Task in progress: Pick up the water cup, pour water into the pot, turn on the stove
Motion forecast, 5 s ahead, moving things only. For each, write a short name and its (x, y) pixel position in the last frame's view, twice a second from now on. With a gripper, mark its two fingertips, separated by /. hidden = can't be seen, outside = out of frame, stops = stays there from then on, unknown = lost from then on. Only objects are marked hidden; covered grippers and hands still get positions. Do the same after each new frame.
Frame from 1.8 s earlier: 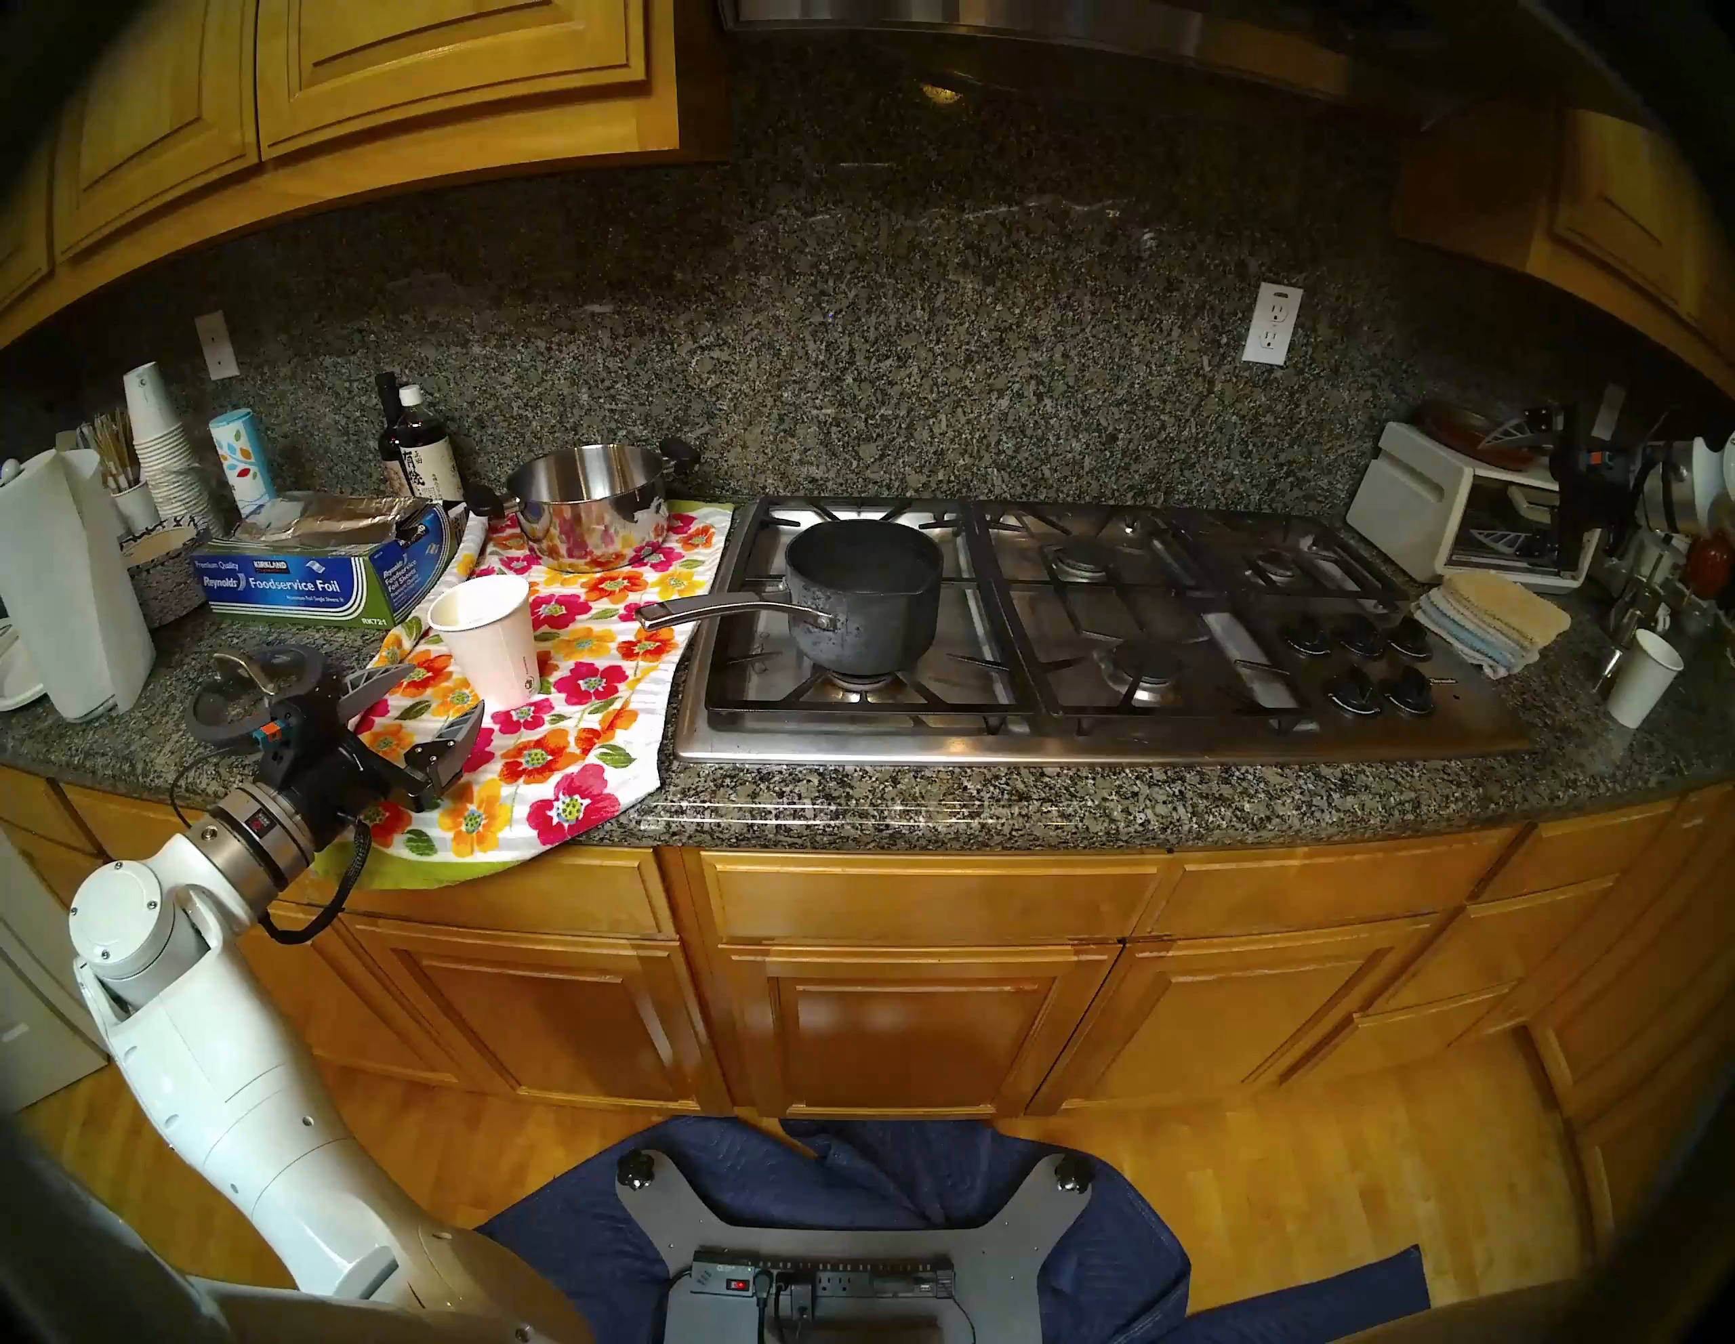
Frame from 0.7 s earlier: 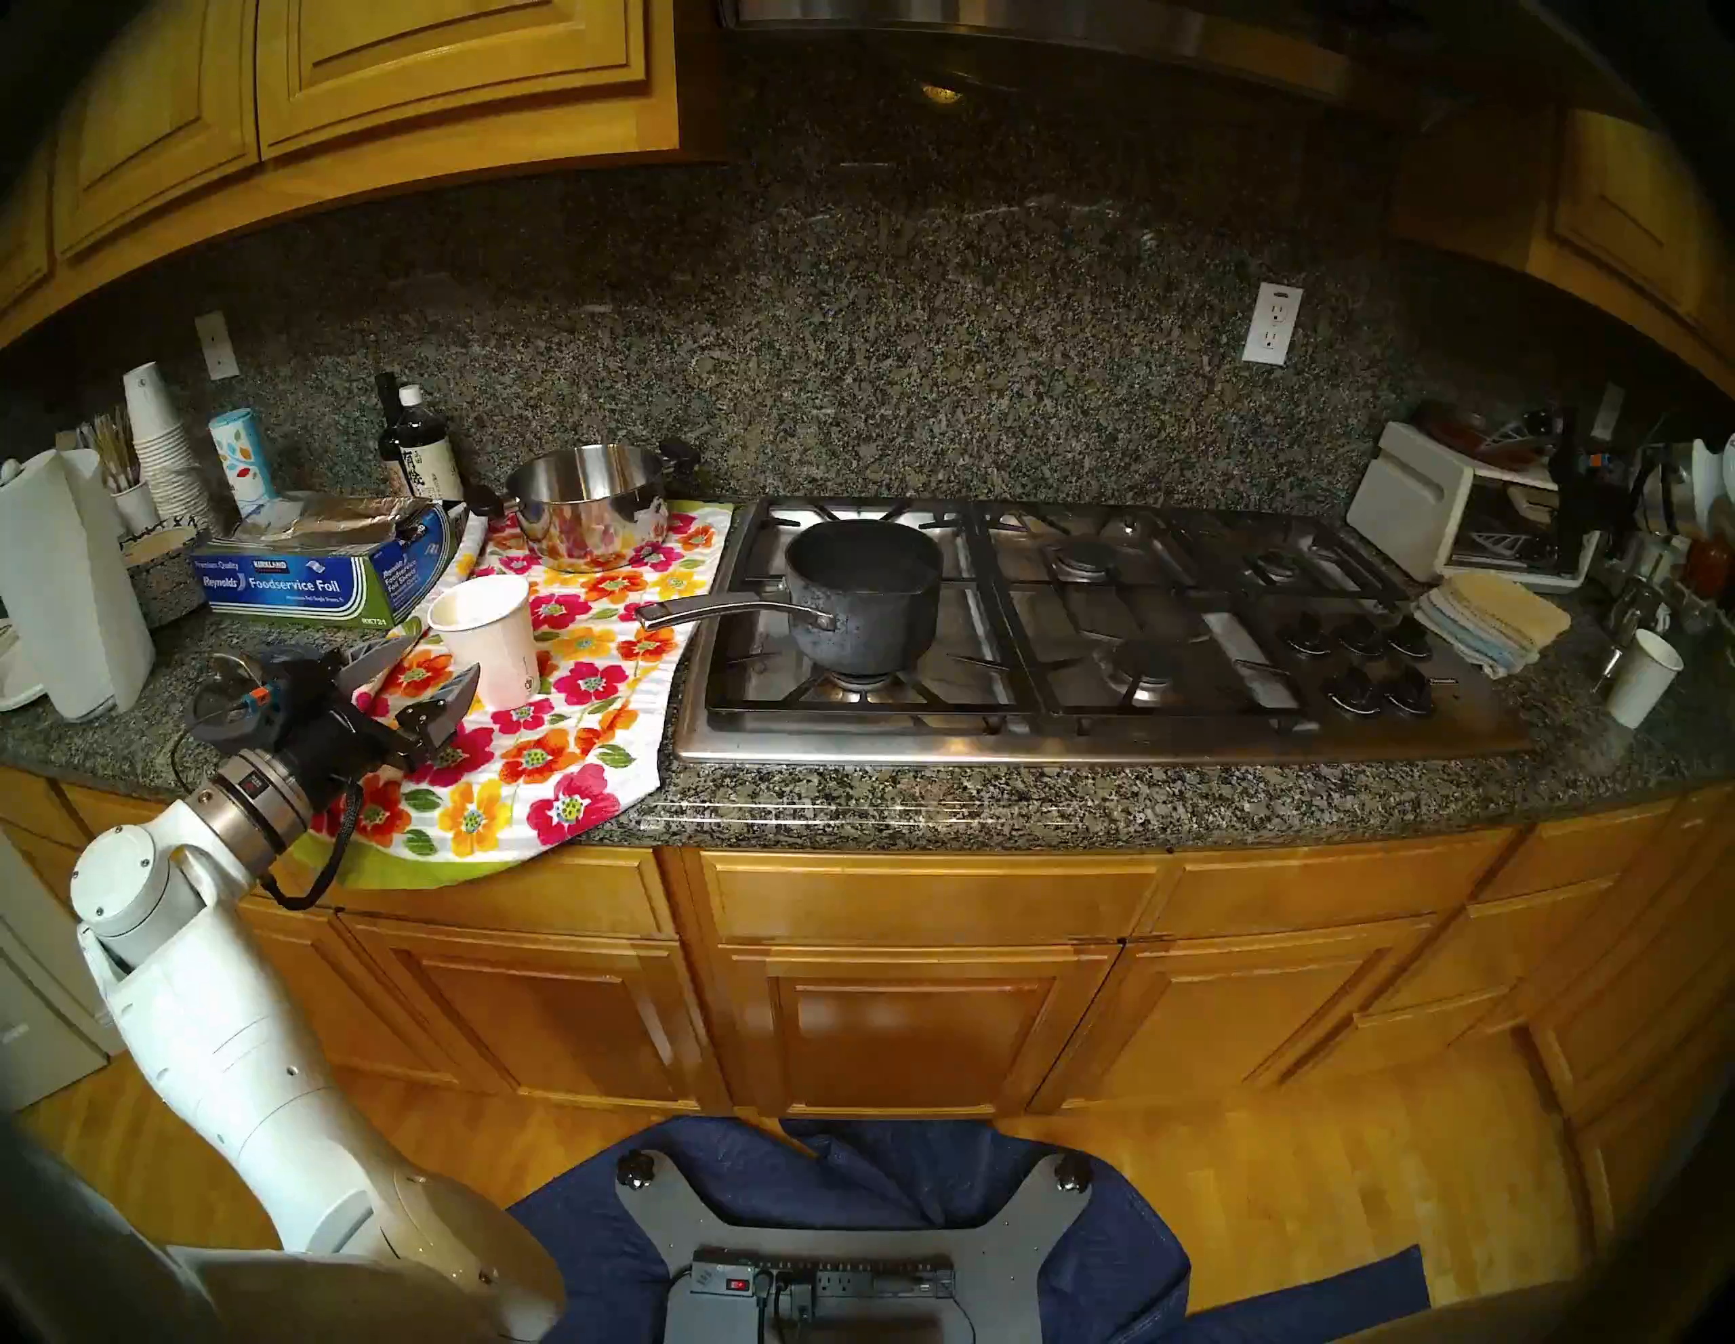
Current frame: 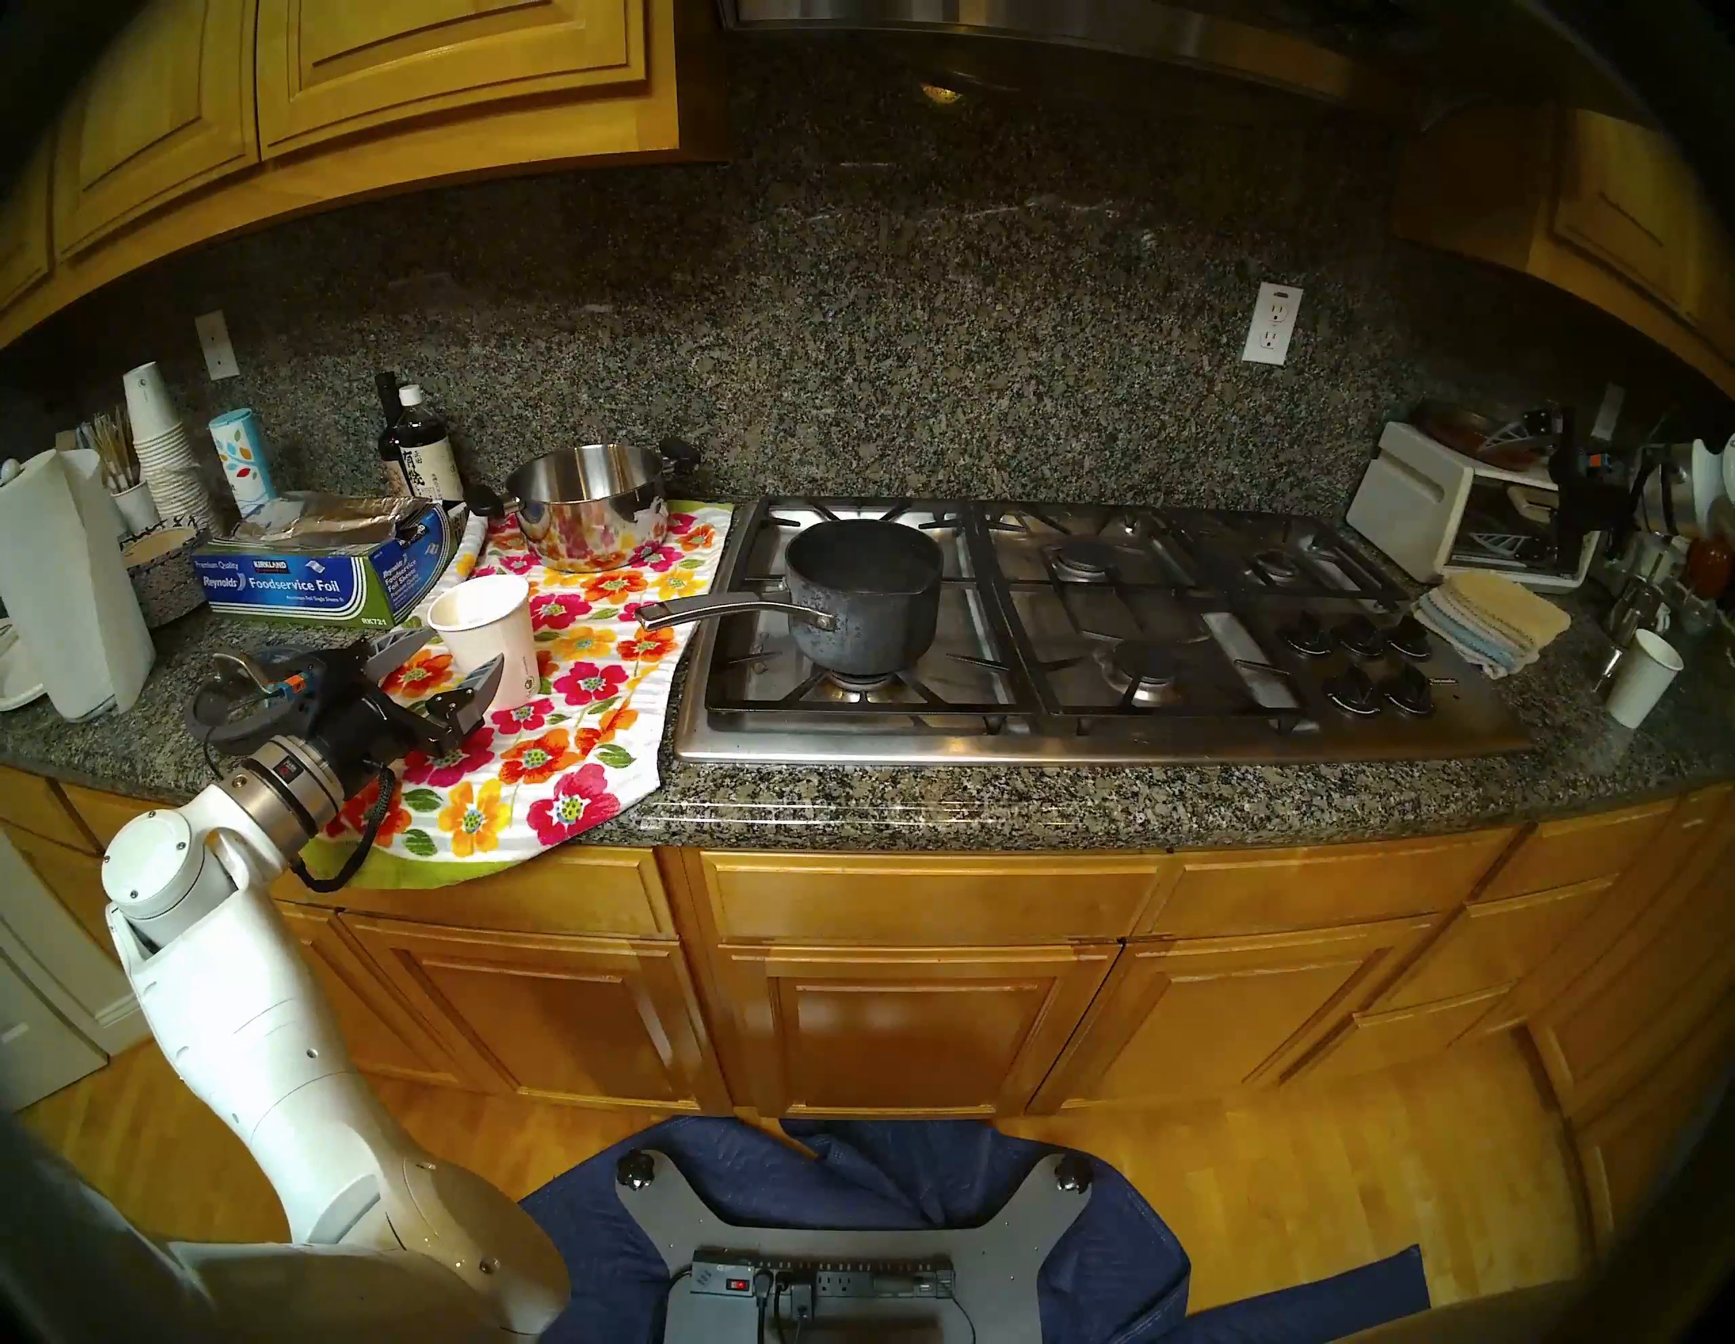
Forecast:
white paper cup: (491, 639) (491, 639) (491, 639) (491, 639) (492, 639) (500, 635) (507, 631) (523, 602) (539, 561) (567, 523) (605, 487)
left gripper: (437, 629)/(504, 656) (450, 629)/(523, 653) (455, 632)/(525, 653) (459, 632)/(530, 651) (465, 625)/(546, 644) (472, 623)/(549, 640) (480, 621)/(553, 637) (493, 593)/(567, 612) (510, 555)/(580, 574) (539, 523)/(604, 545) (580, 491)/(645, 511)

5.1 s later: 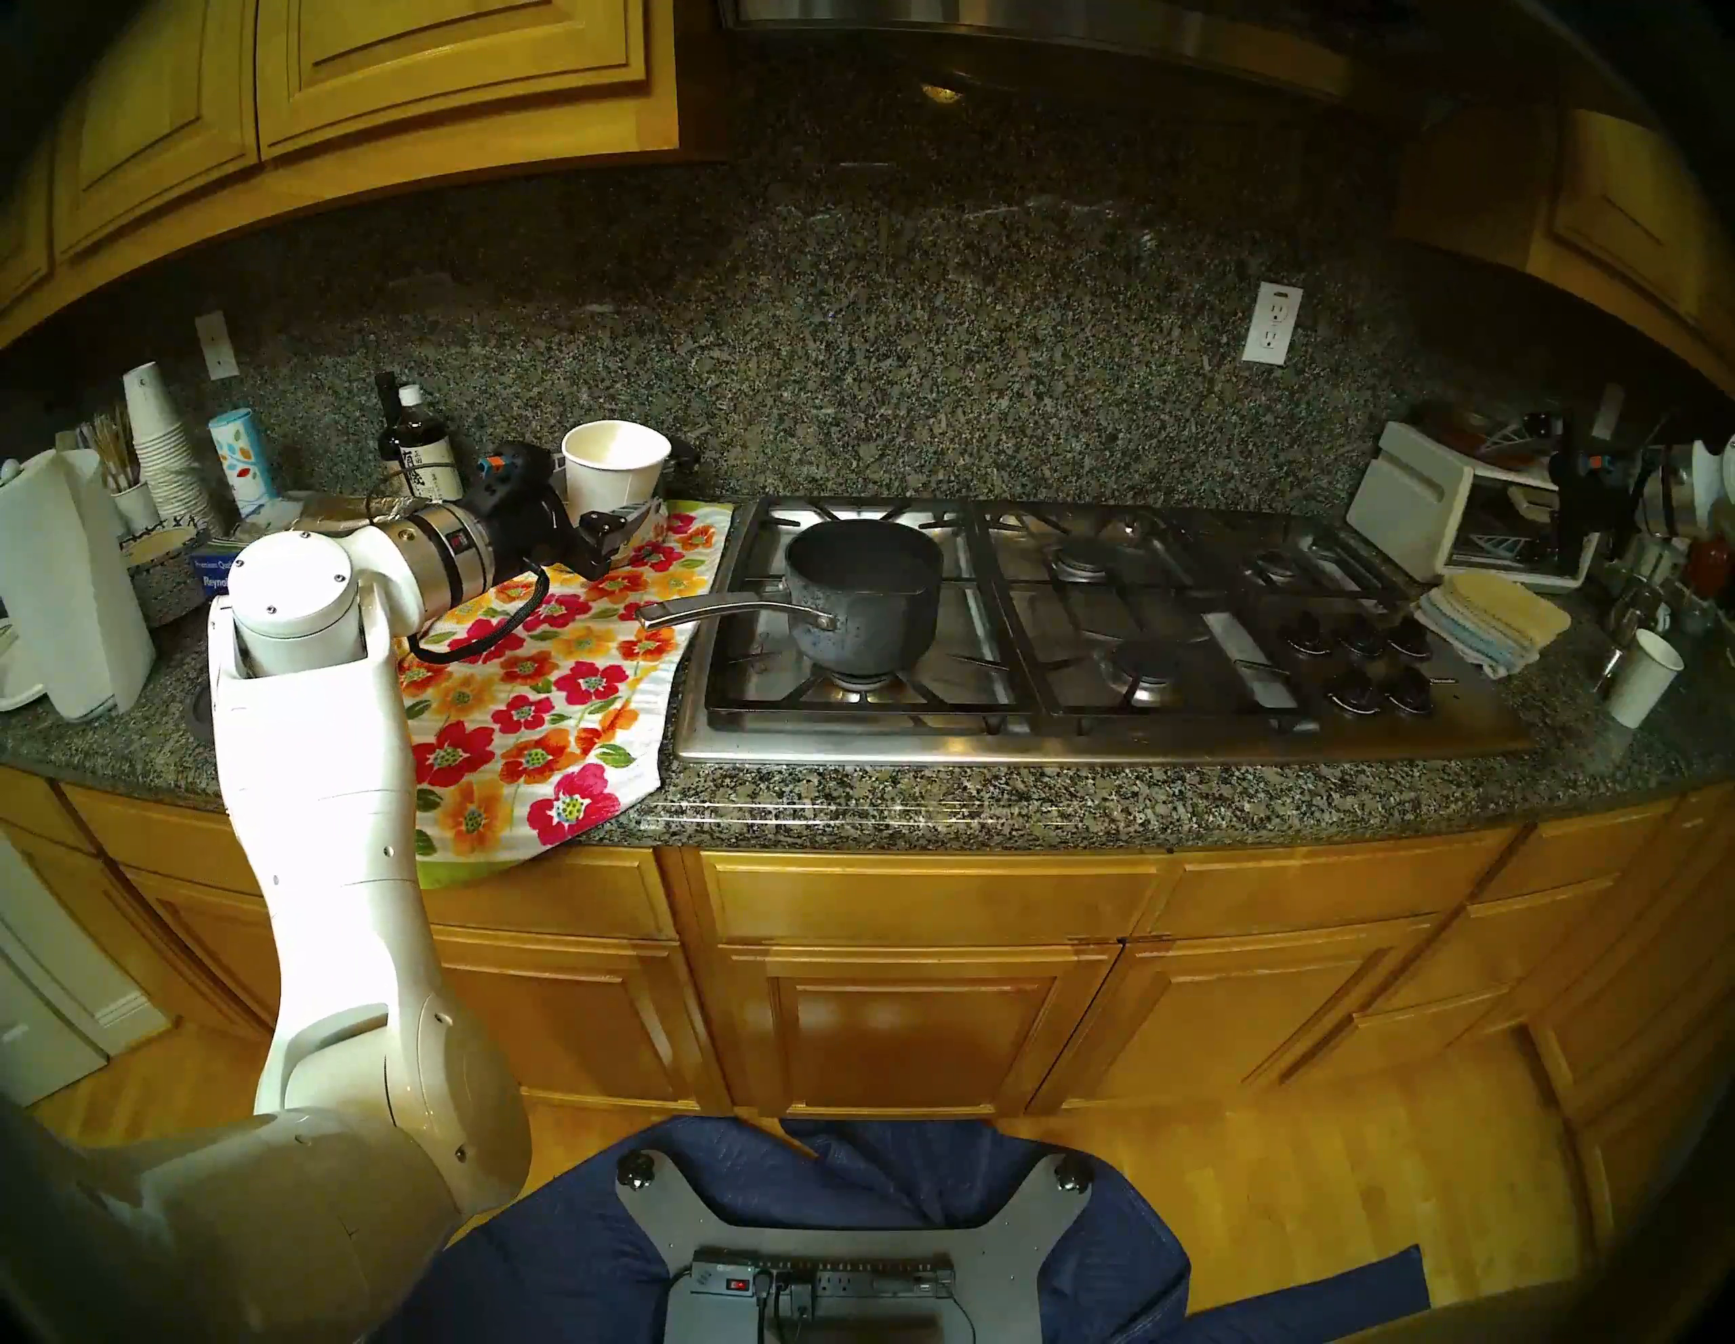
white paper cup: (613, 480) (648, 463) (678, 458) (693, 444) (717, 435) (747, 427) (769, 427) (782, 438) (791, 453) (790, 466) (790, 473)
left gripper: (588, 485)/(653, 504) (624, 471)/(686, 490) (656, 463)/(713, 488) (673, 450)/(725, 478) (698, 438)/(745, 471) (728, 429)/(771, 466) (751, 424)/(789, 468) (764, 426)/(796, 480) (773, 432)/(796, 497) (773, 434)/(788, 507) (774, 435)/(784, 514)

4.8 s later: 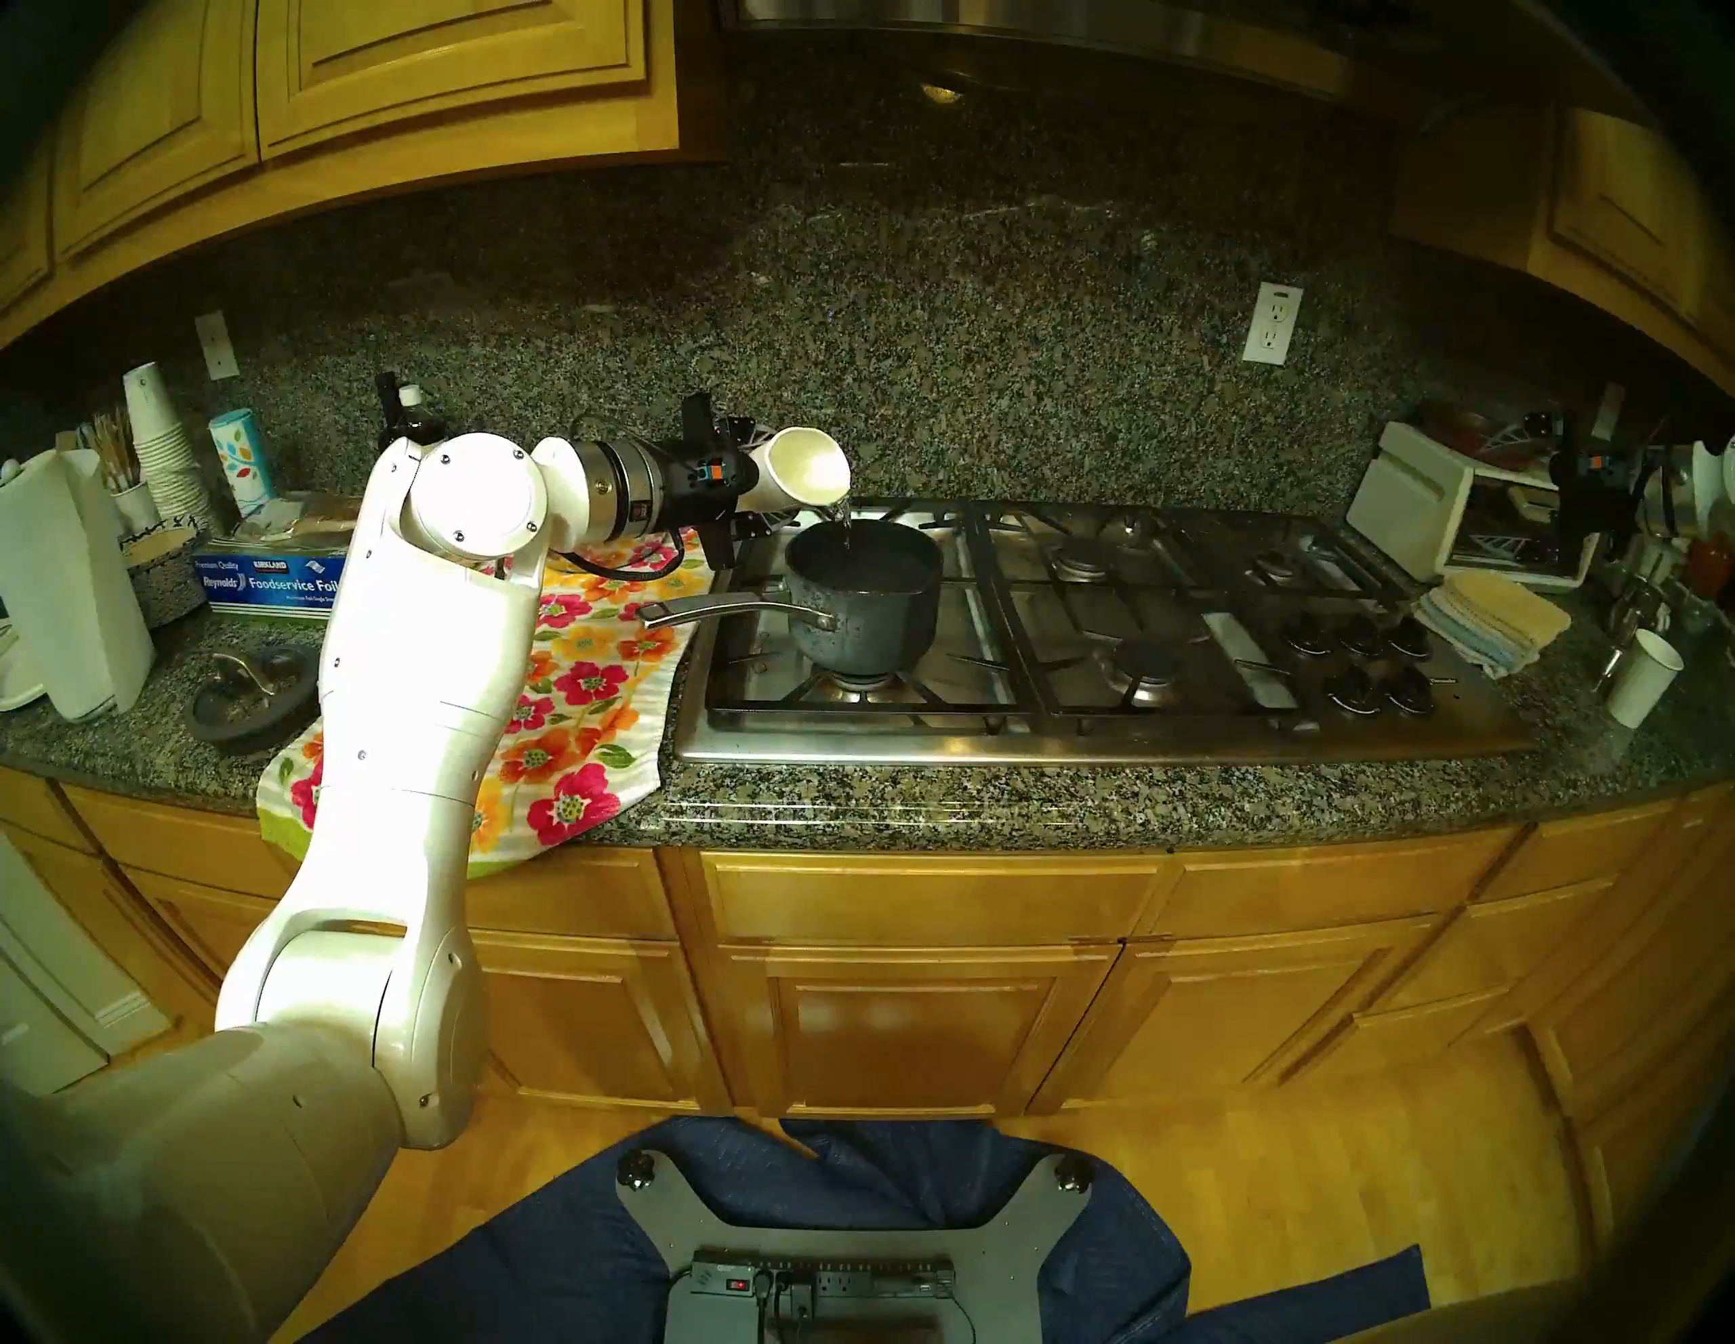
left gripper: (773, 434)/(784, 512) (776, 437)/(785, 517) (780, 441)/(786, 522) (781, 438)/(783, 520) (782, 433)/(778, 516) (783, 429)/(773, 513) (793, 428)/(777, 511) (805, 428)/(782, 510) (817, 432)/(784, 509) (819, 430)/(780, 506) (794, 405)/(762, 480)

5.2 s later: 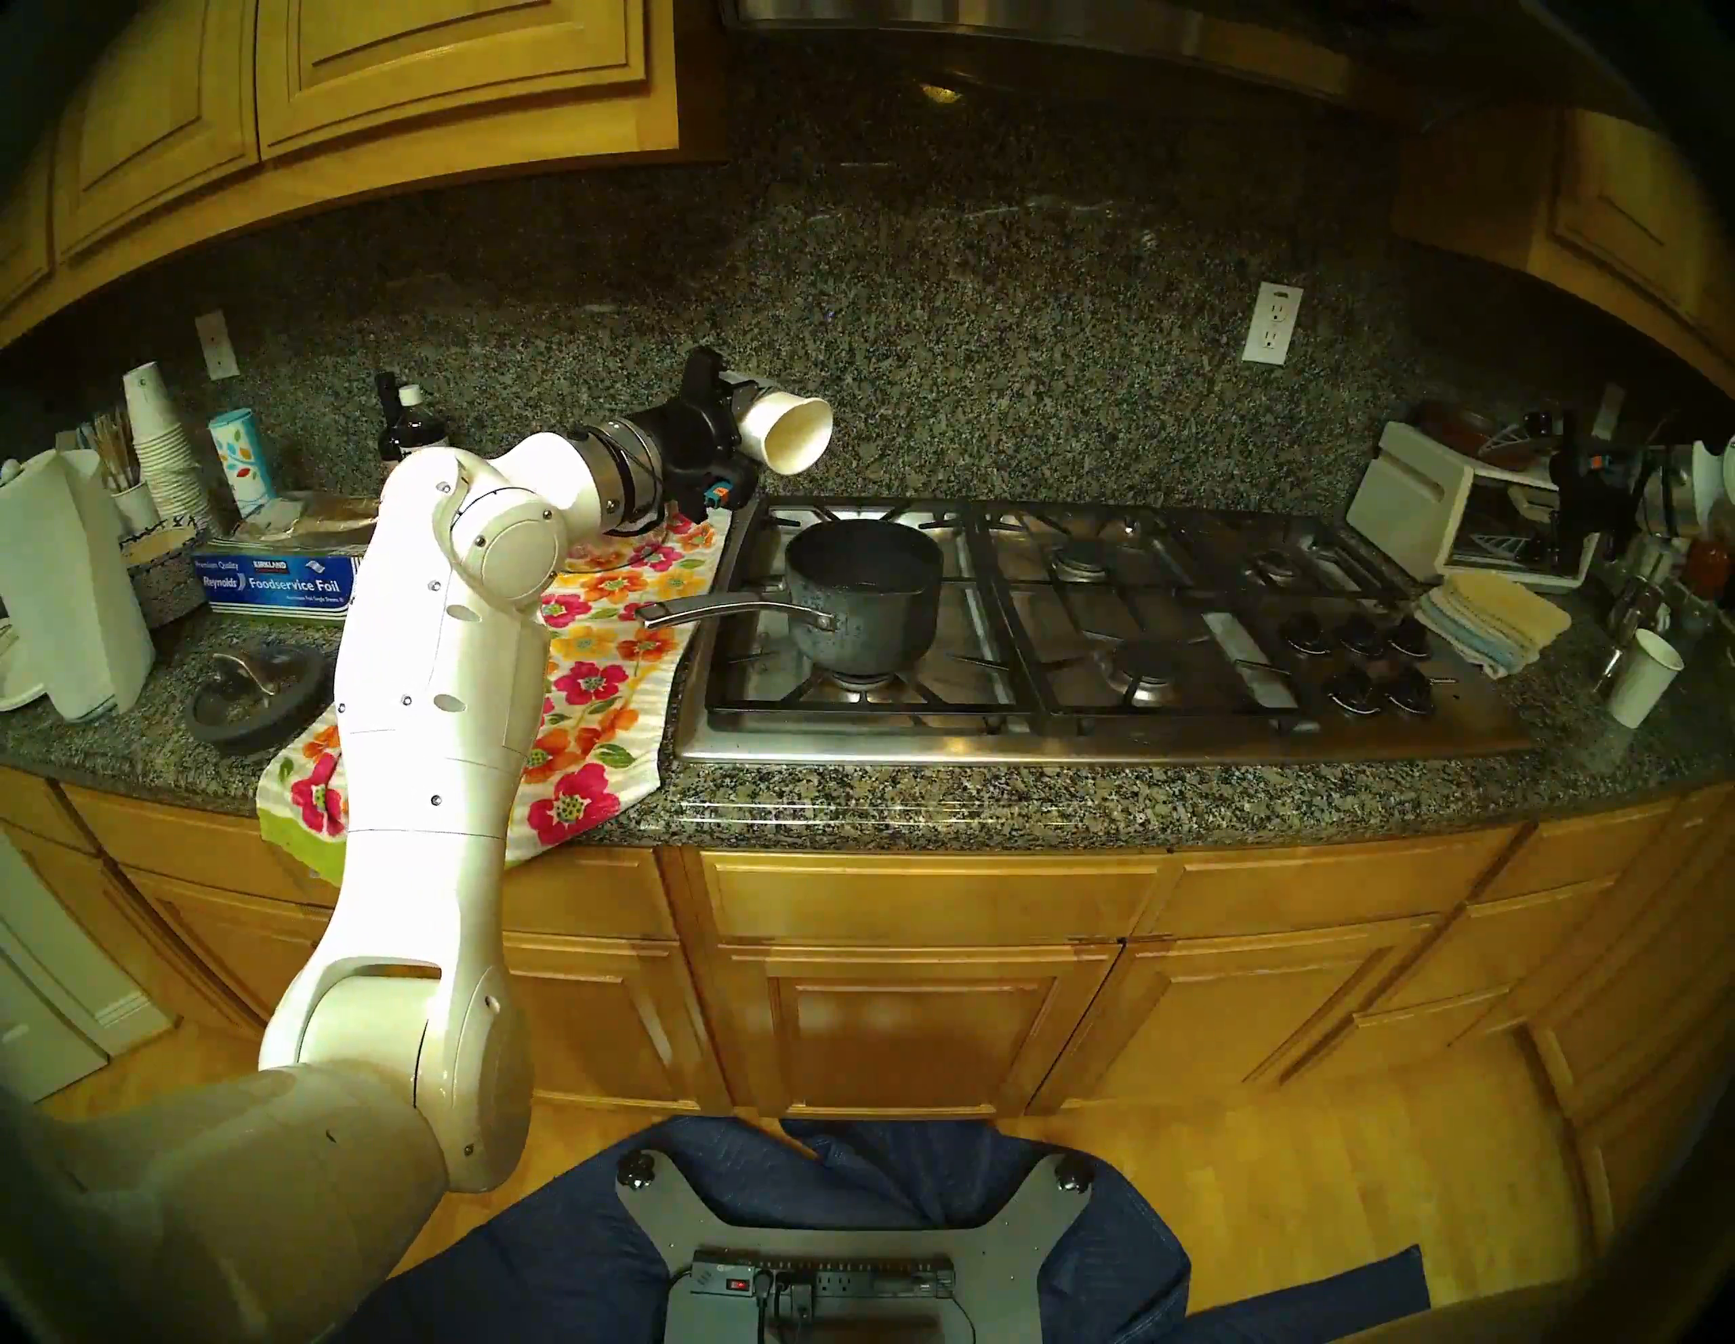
white paper cup: (778, 428) (718, 374) (649, 366) (586, 372) (545, 431) (512, 483) (485, 530) (480, 590) (478, 622) (480, 633) (484, 638)
left gripper: (778, 390)/(751, 463) (708, 336)/(702, 412) (625, 348)/(657, 410) (551, 370)/(614, 419) (512, 433)/(582, 468) (482, 486)/(556, 510) (457, 533)/(533, 548) (451, 593)/(525, 604) (448, 623)/(522, 634) (450, 629)/(523, 642) (446, 631)/(534, 655)

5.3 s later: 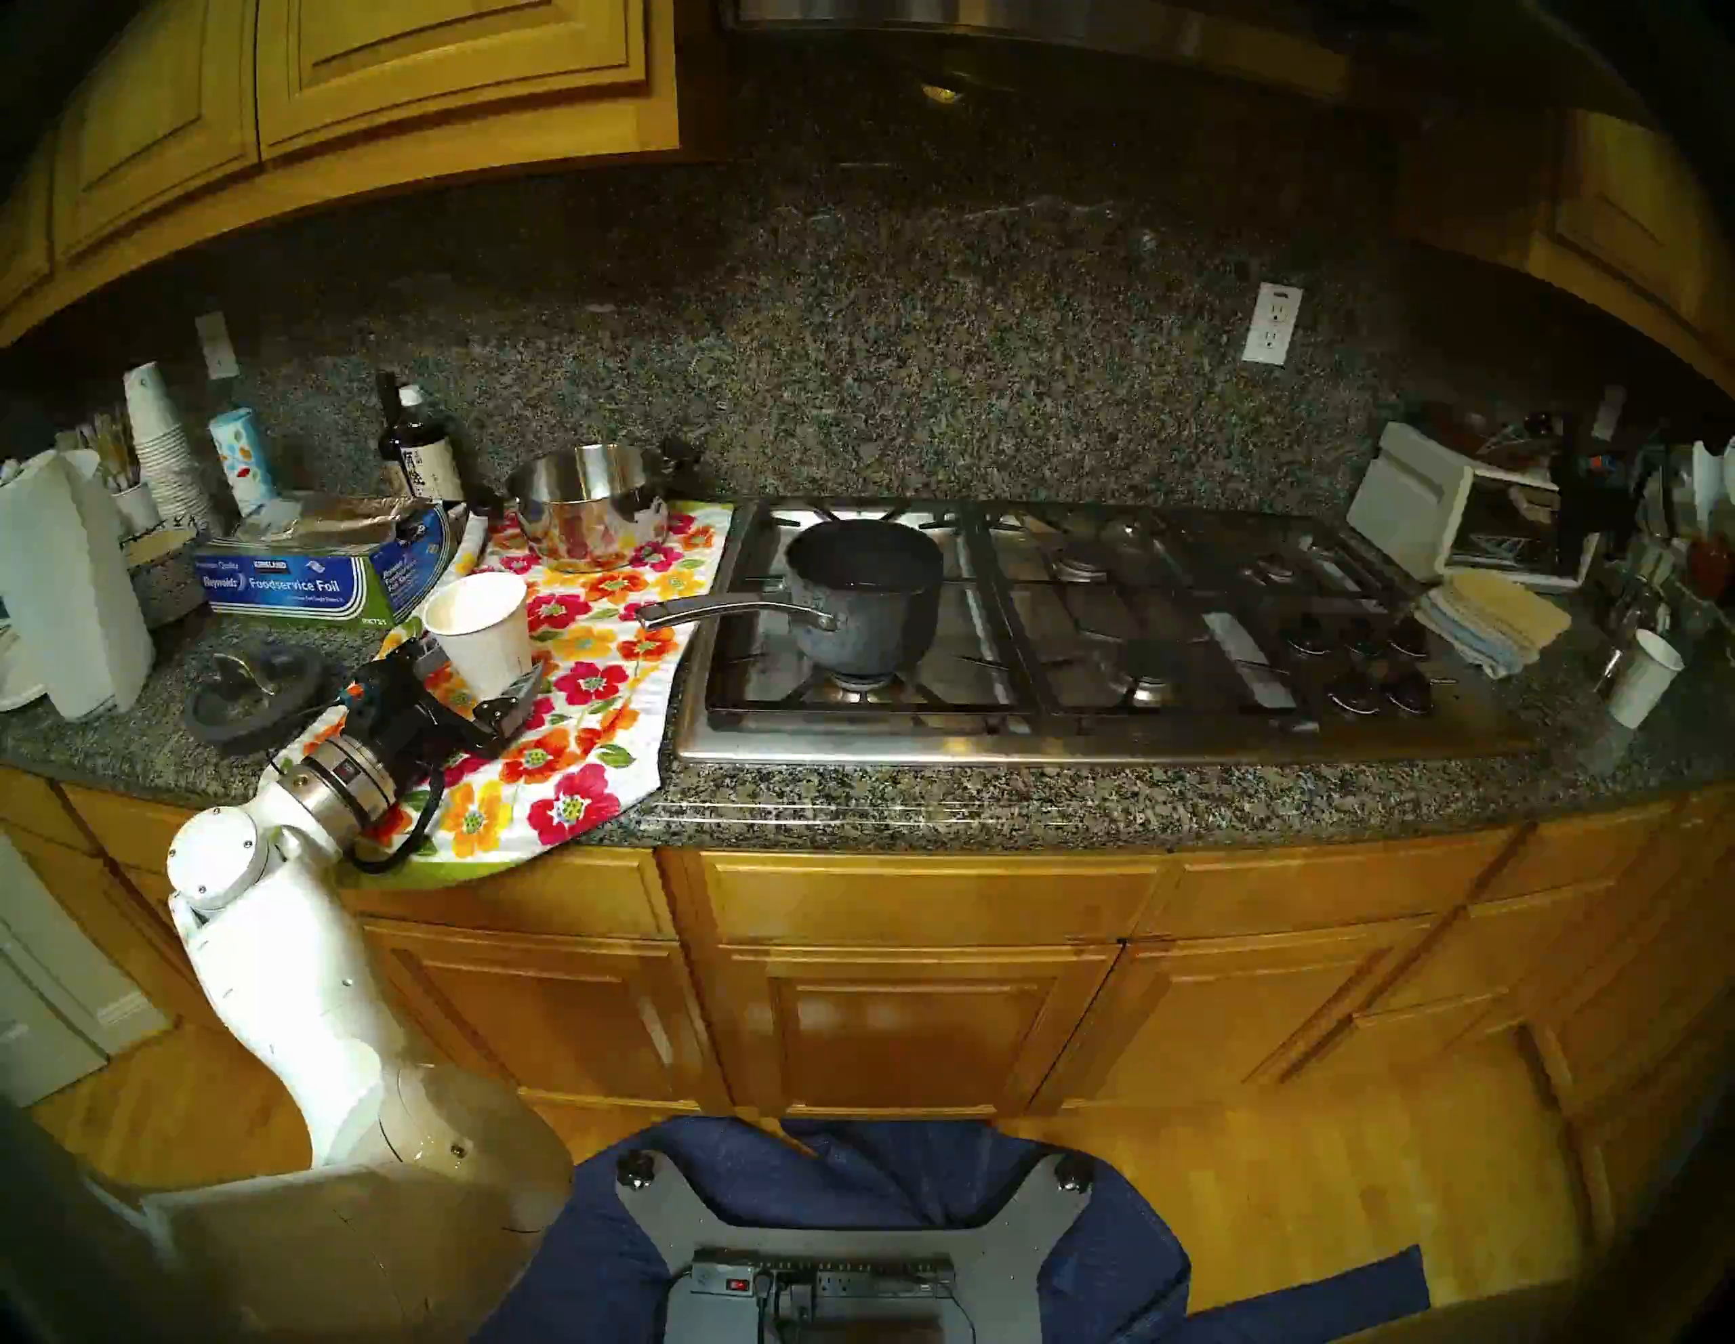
left gripper: (437, 631)/(545, 667) (437, 635)/(541, 670) (427, 635)/(520, 669) (423, 634)/(505, 671) (432, 632)/(511, 675) (433, 635)/(510, 678) (427, 639)/(503, 682) (418, 637)/(491, 681) (396, 636)/(468, 682) stops

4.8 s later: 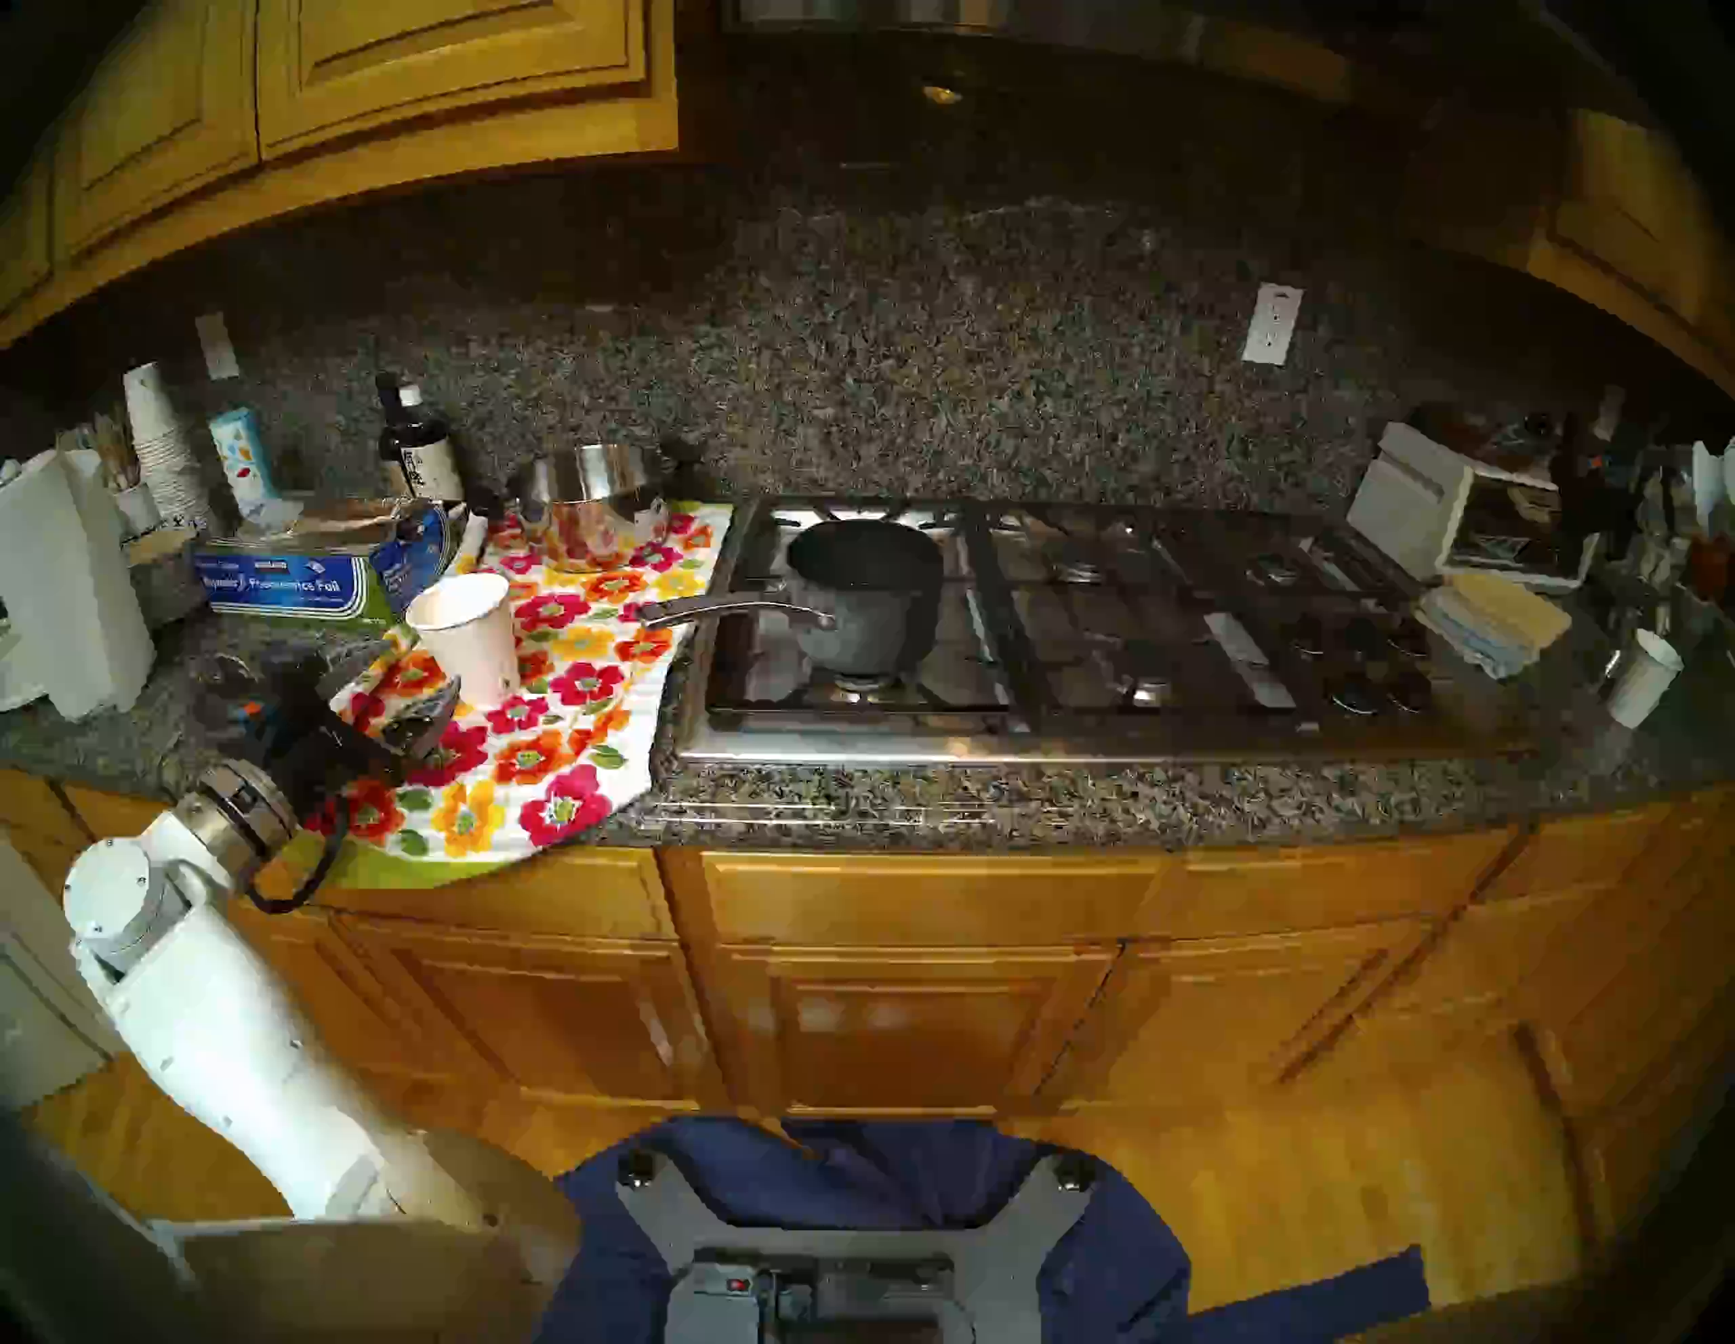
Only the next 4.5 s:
right gripper: (1526, 455)/(1521, 537) (1525, 455)/(1518, 537) (1508, 455)/(1495, 533) (1467, 449)/(1446, 515) (1464, 437)/(1447, 495) (1452, 459)/(1430, 510) (1436, 496)/(1411, 534) stops

